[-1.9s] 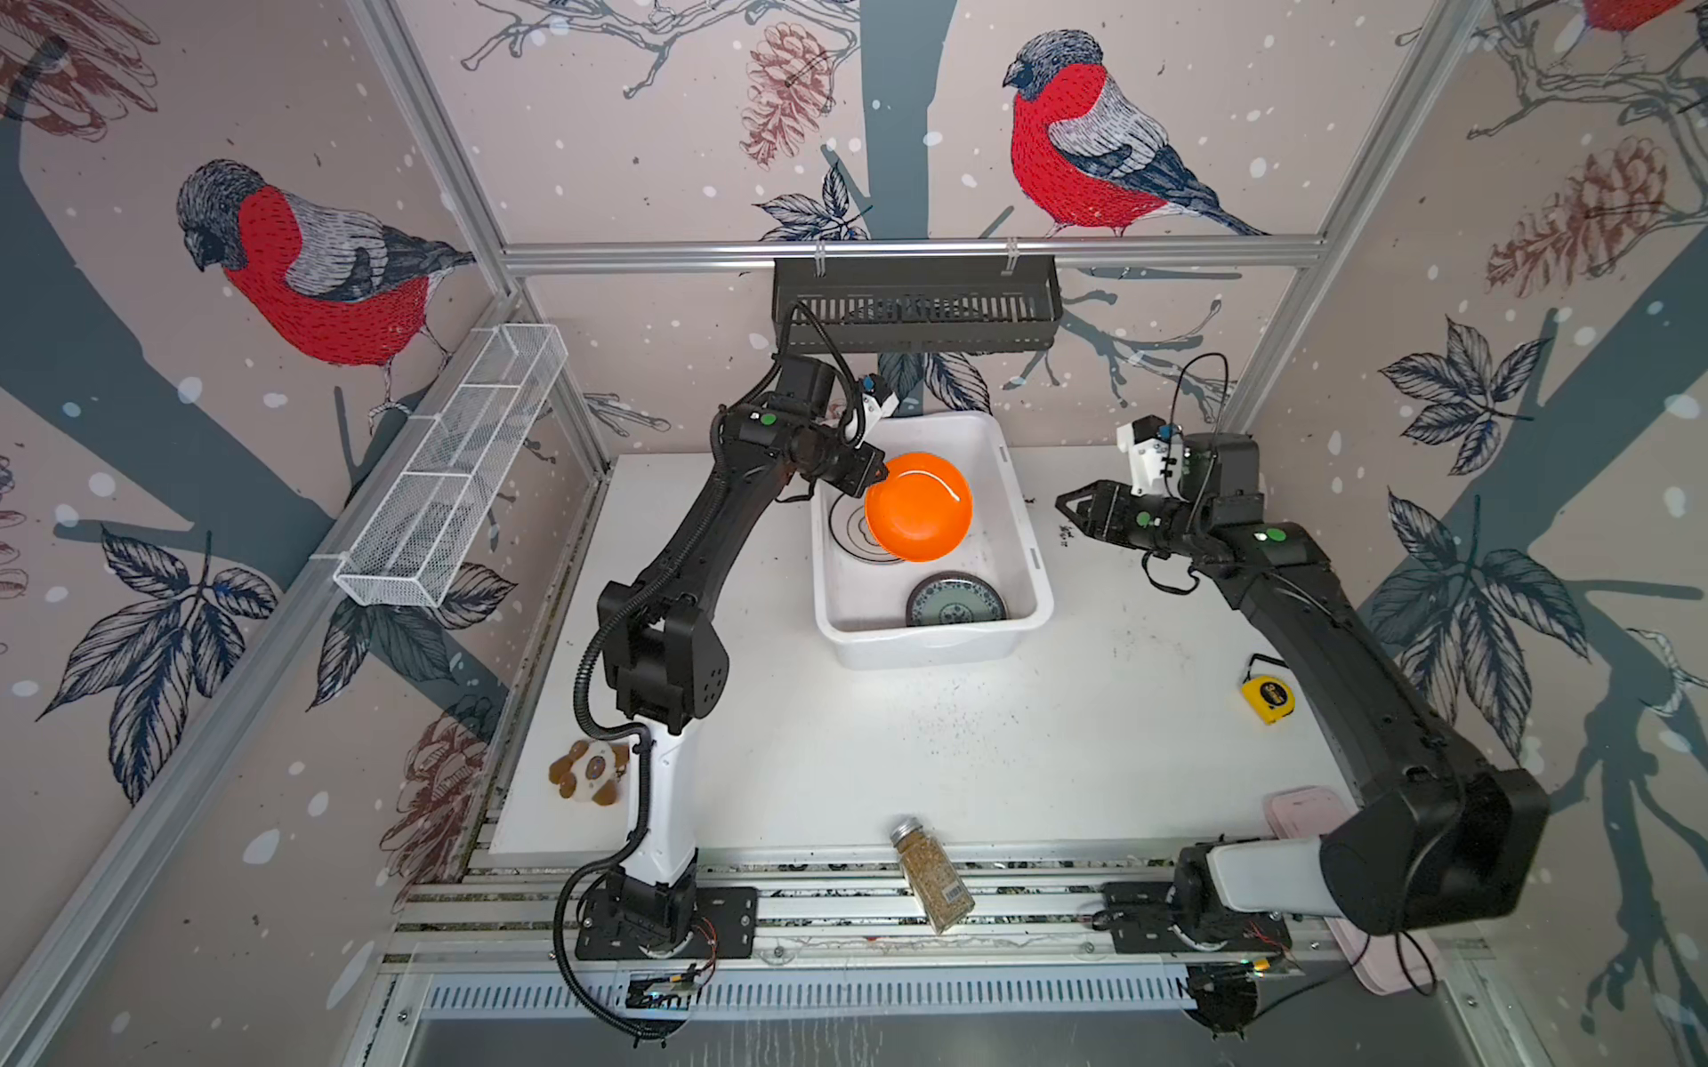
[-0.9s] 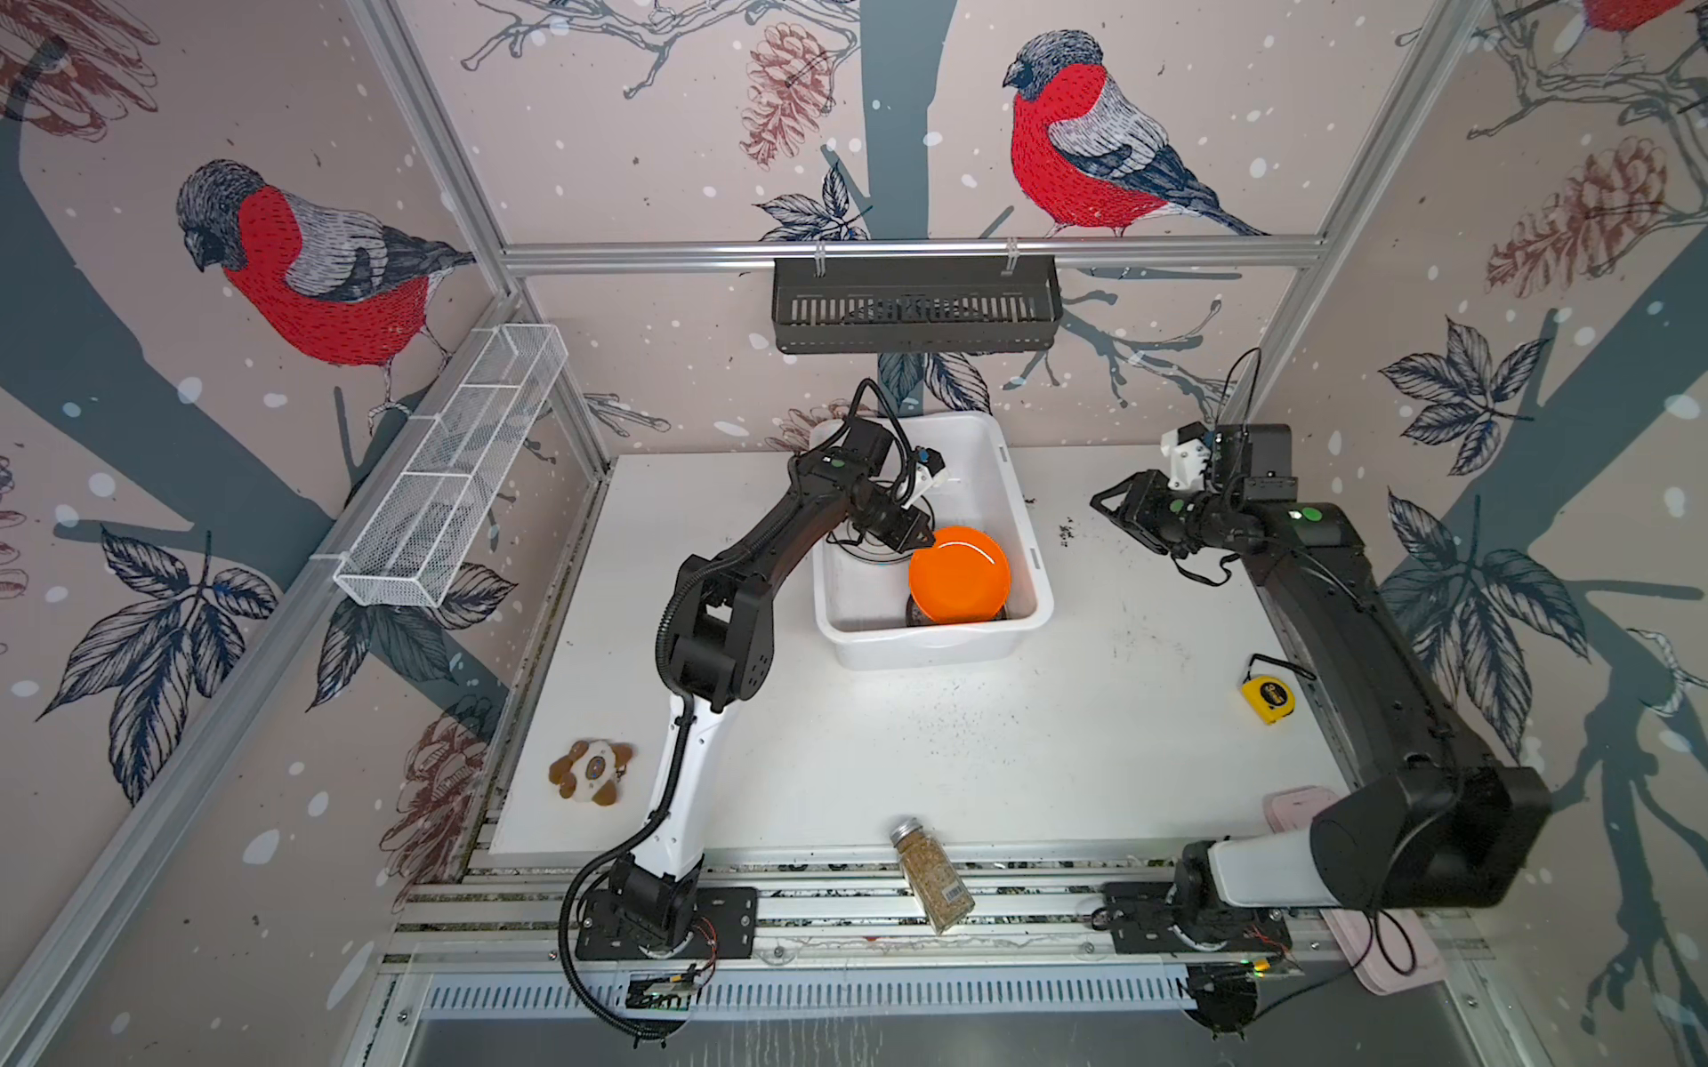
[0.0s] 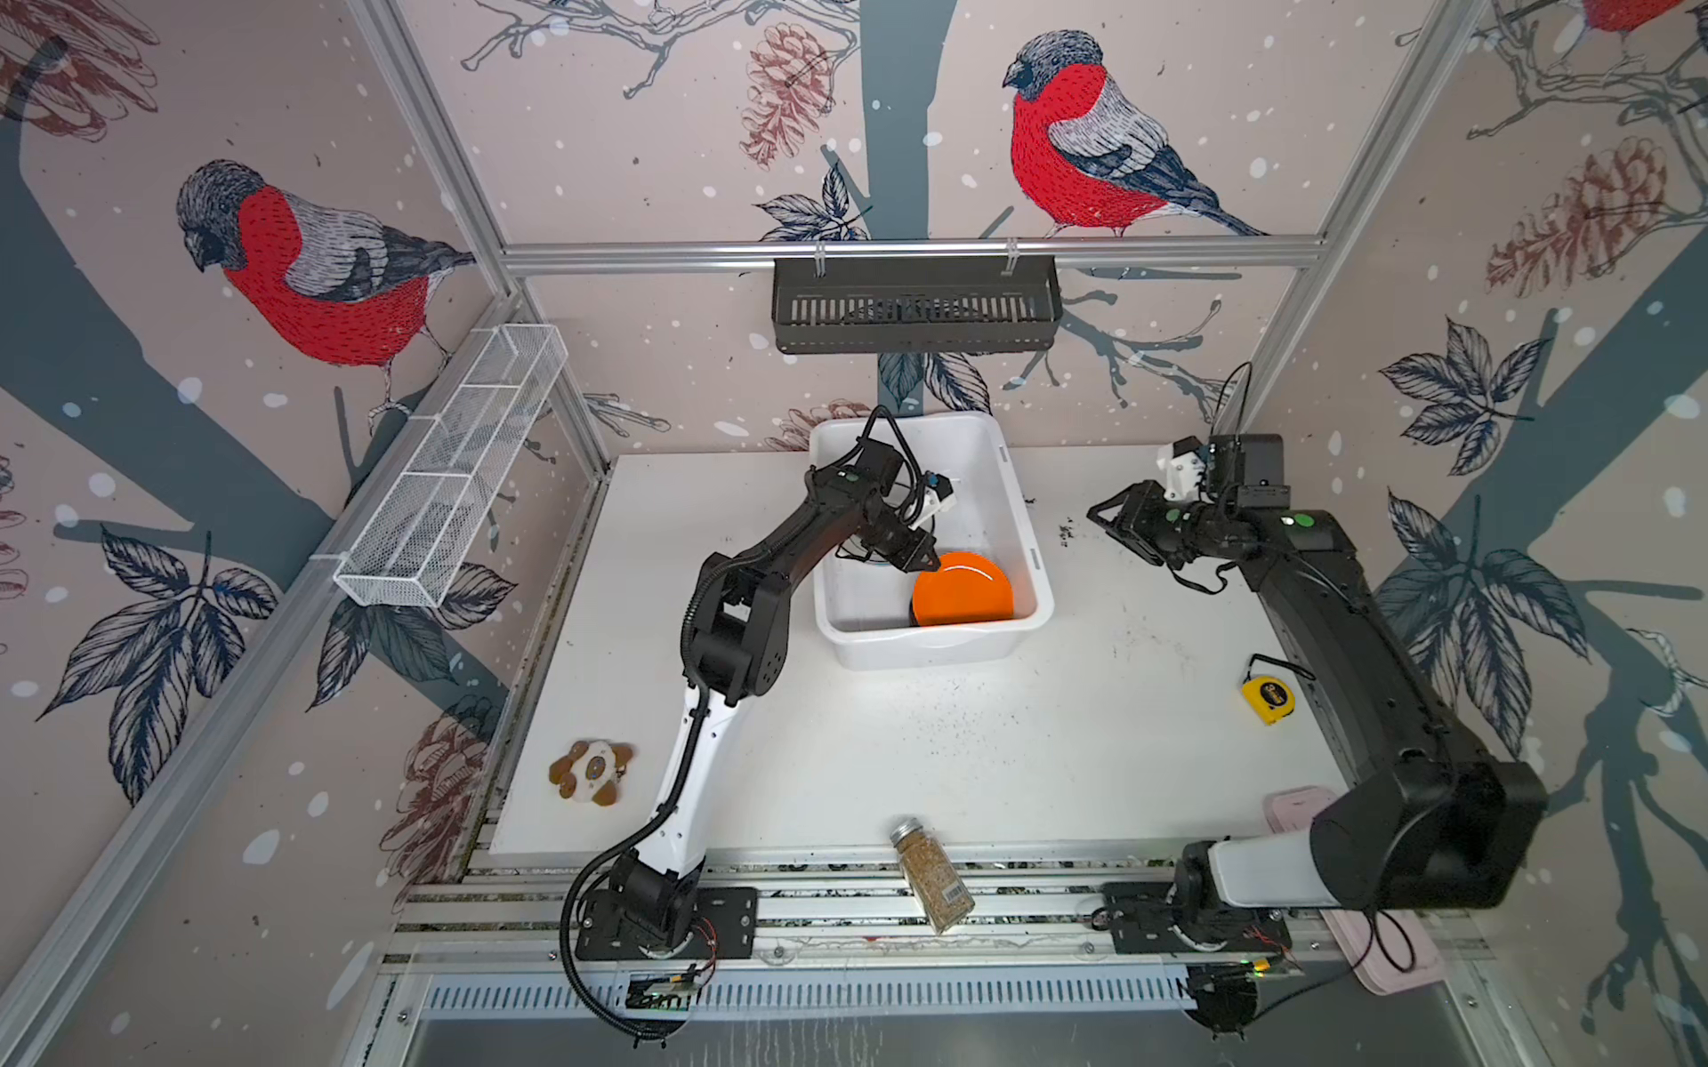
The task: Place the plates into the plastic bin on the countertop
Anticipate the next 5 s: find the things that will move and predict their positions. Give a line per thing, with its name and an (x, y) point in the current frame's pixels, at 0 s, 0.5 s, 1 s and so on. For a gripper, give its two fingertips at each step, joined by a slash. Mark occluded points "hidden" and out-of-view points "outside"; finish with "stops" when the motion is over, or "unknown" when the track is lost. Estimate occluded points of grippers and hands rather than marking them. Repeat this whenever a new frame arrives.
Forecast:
robot's left gripper: (937, 565)/(939, 567) (935, 572)/(939, 575) (932, 577)/(942, 584) (934, 577)/(953, 592) (942, 578)/(964, 597) (936, 570)/(960, 592) (930, 558)/(956, 579) (951, 539)/(984, 565) (943, 536)/(978, 562) (942, 545)/(975, 570) (942, 527)/(976, 553)

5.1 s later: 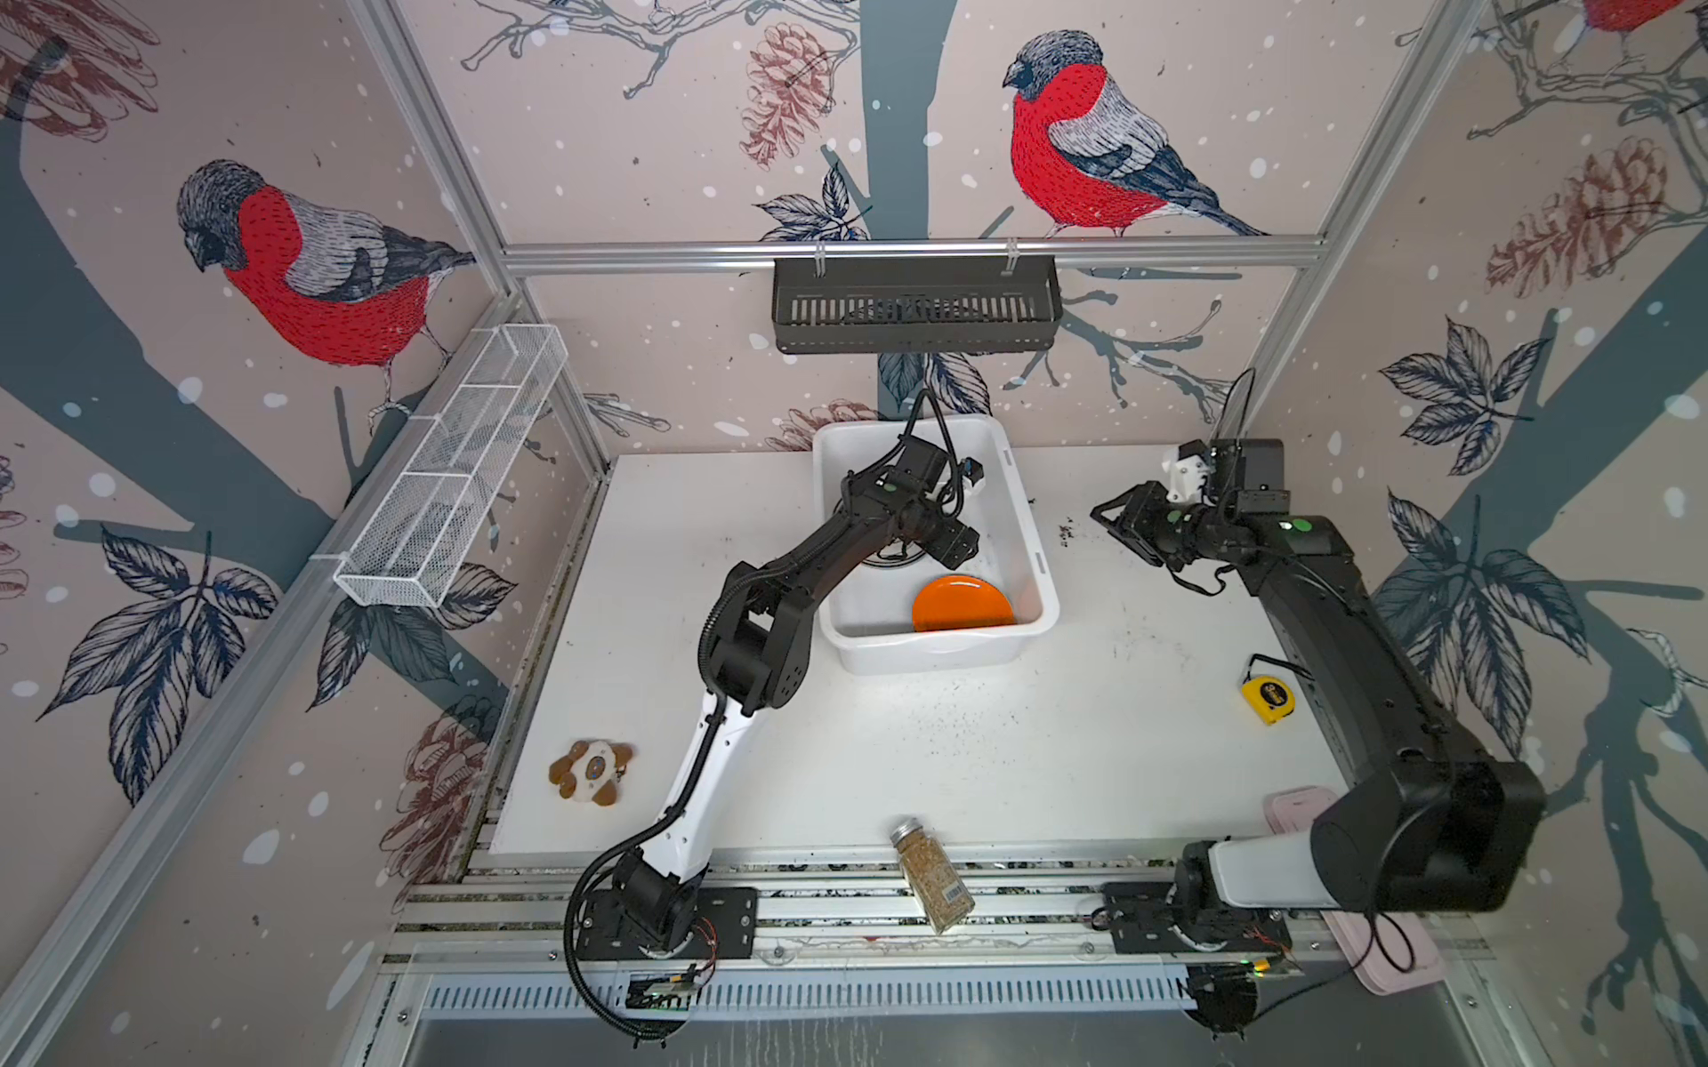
robot's left gripper: (939, 524)/(974, 551) (909, 566)/(937, 597) (919, 580)/(949, 616) (913, 577)/(945, 613) (911, 572)/(945, 608) (912, 573)/(946, 610) (910, 552)/(947, 591) (842, 469)/(890, 503) (723, 489)/(784, 504) (663, 565)/(726, 558) (642, 570)/(708, 558)
robot's right gripper: (1094, 511)/(1108, 525) (1093, 519)/(1106, 534) (1092, 515)/(1106, 529) (1092, 516)/(1106, 530) (1091, 516)/(1105, 530) (1090, 514)/(1103, 529) (1091, 507)/(1104, 522) (1107, 471)/(1137, 499) (1110, 481)/(1155, 509) (1104, 522)/(1160, 533) (1129, 580)/(1194, 590)

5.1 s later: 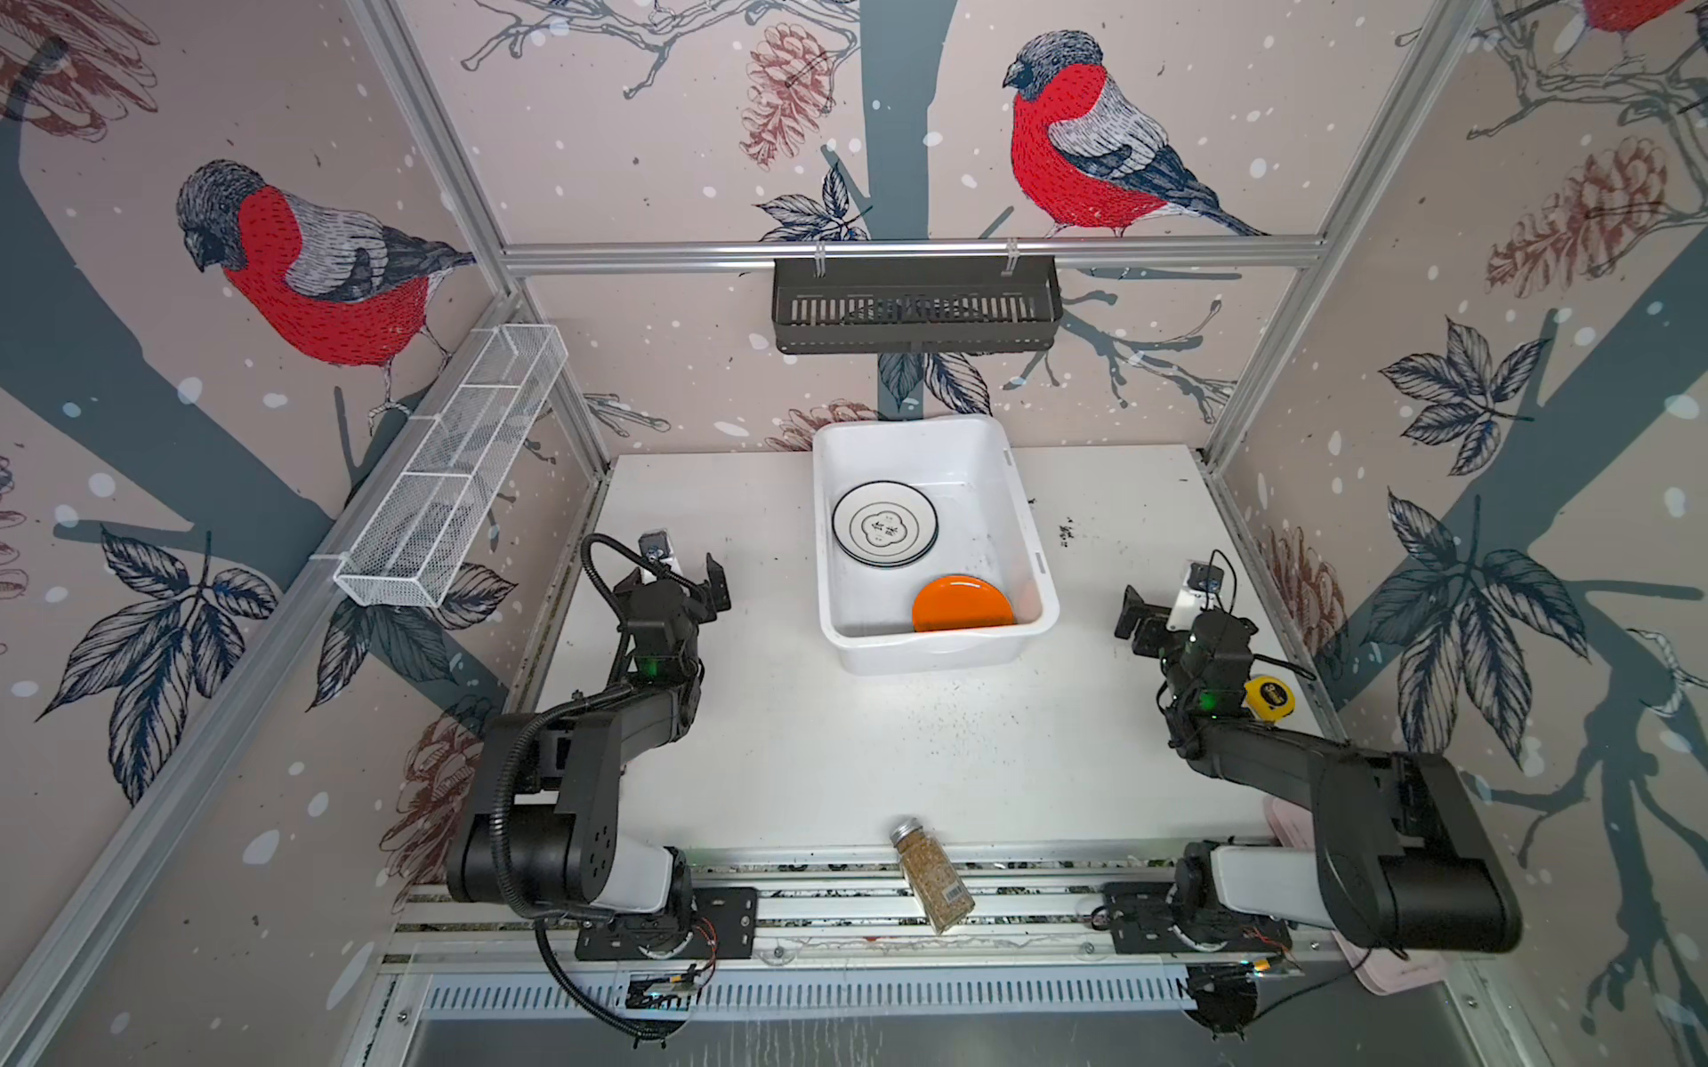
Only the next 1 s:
robot's left gripper: (638, 571)/(704, 558) (647, 629)/(714, 619) (658, 596)/(724, 591)

